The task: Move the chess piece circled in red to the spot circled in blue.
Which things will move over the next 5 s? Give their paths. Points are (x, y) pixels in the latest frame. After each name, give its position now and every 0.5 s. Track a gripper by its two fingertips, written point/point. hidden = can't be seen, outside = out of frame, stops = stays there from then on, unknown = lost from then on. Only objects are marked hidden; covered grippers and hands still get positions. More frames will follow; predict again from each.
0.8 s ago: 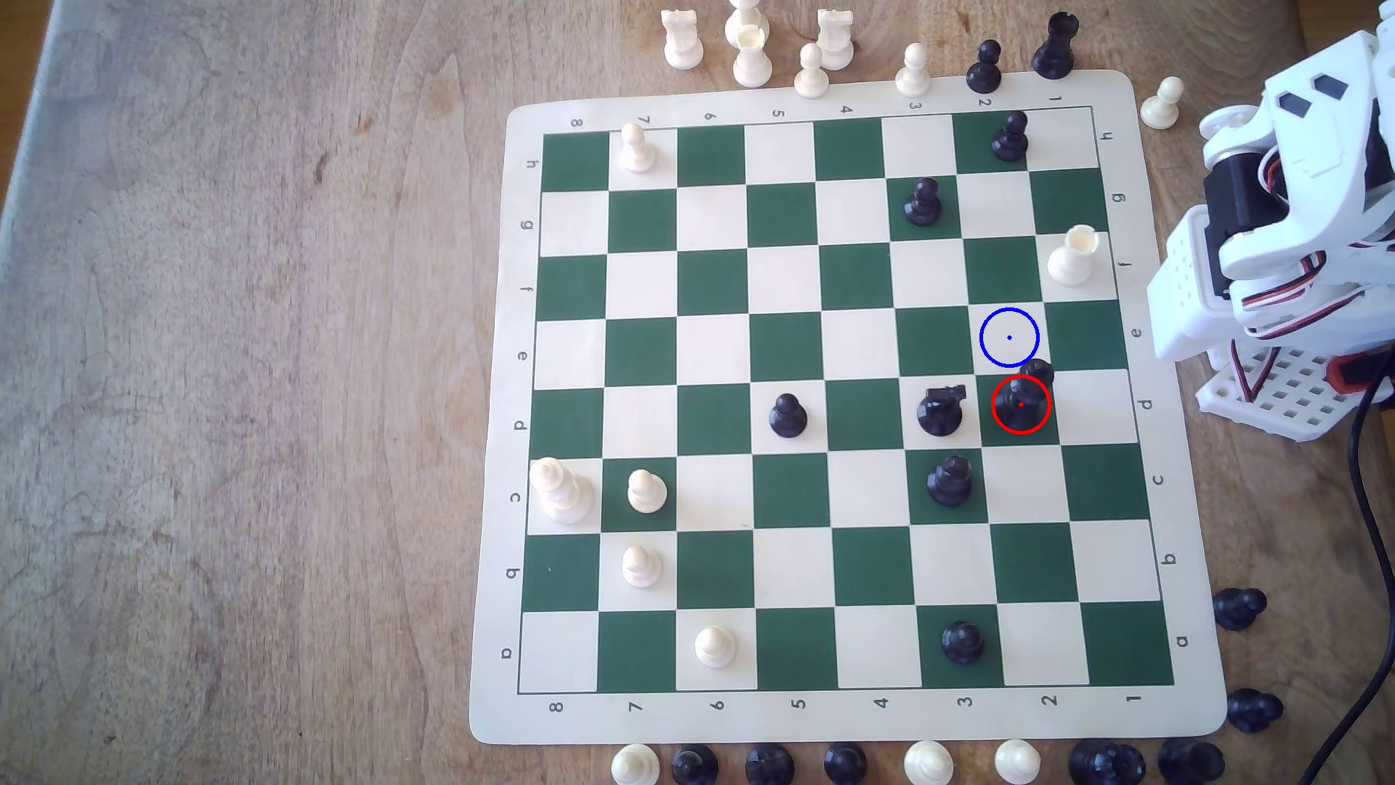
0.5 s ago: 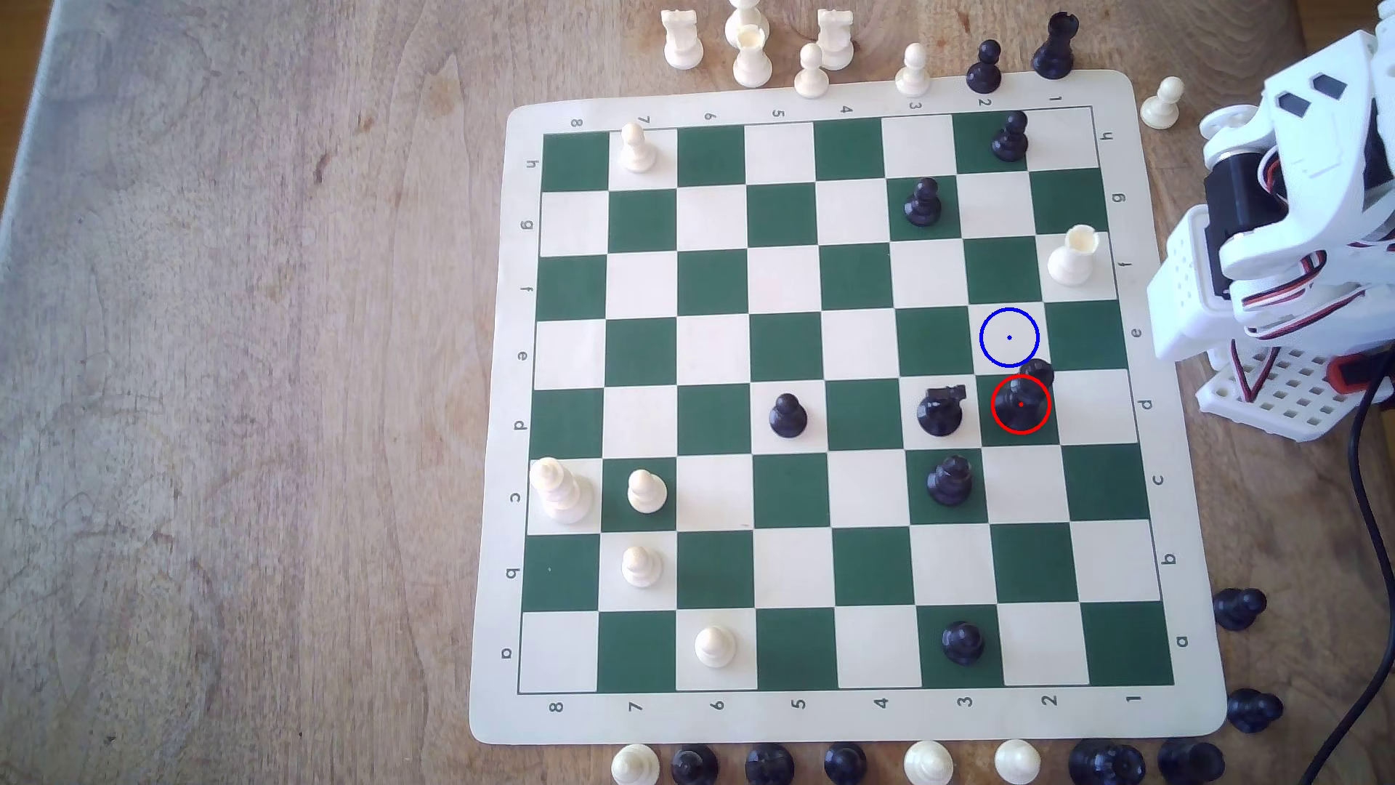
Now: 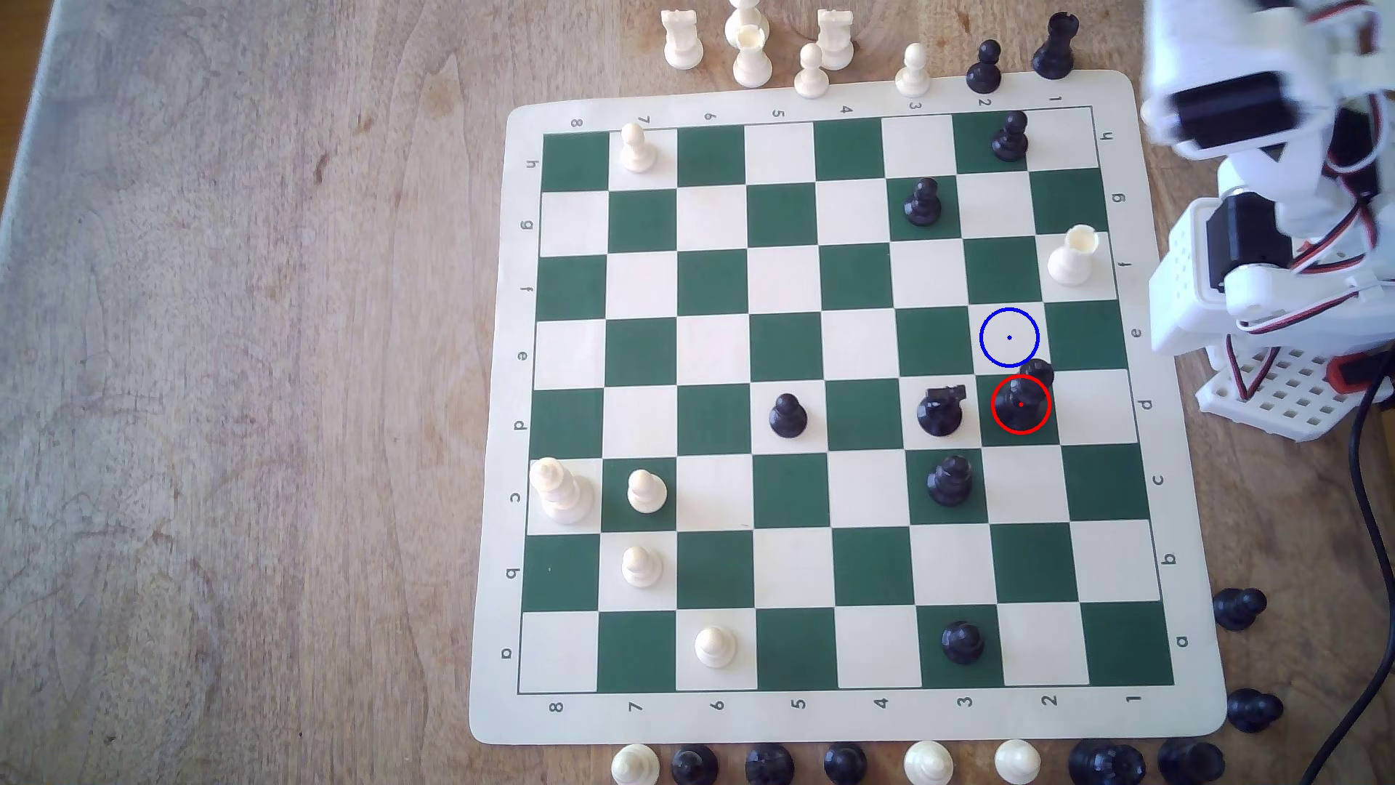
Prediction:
black chess king: (1024, 399) (1024, 399) (1024, 399) (1024, 399) (1024, 399) (1024, 399) (1024, 399) (1024, 399) (1023, 397) (1038, 382) (1033, 329)
gripper: outside (966, 95)/(968, 62) (1000, 278)/(987, 235) (1057, 338)/(1035, 300) (1056, 373)/(1027, 327) (1033, 383)/(1009, 343) (1041, 394)/(1017, 358) (1038, 398)/(1015, 365) (1041, 400)/(1029, 382) (1060, 371)/(1049, 353) (1055, 325)/(1047, 306)

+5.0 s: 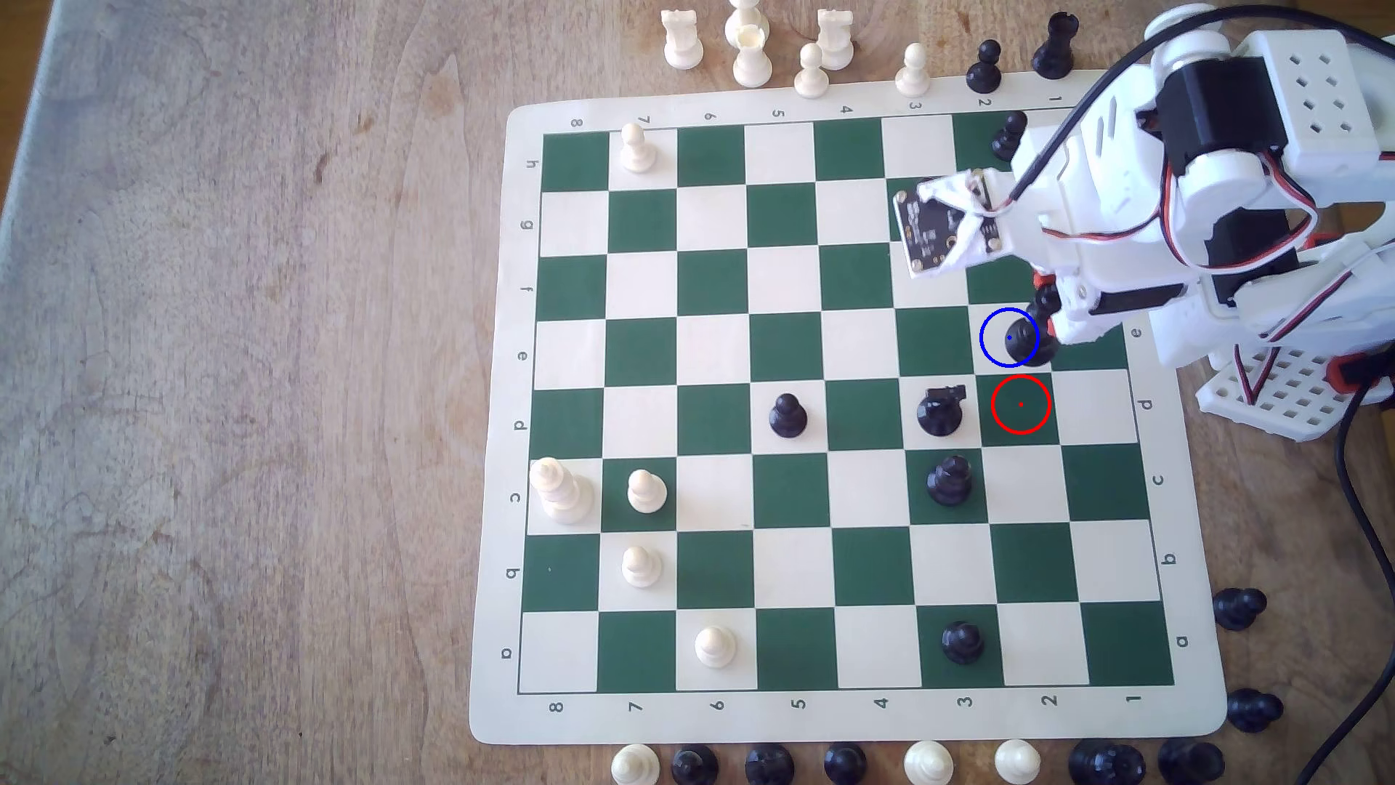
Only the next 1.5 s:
gripper: (1055, 325)/(1047, 306) (1028, 316)/(1023, 298) stops

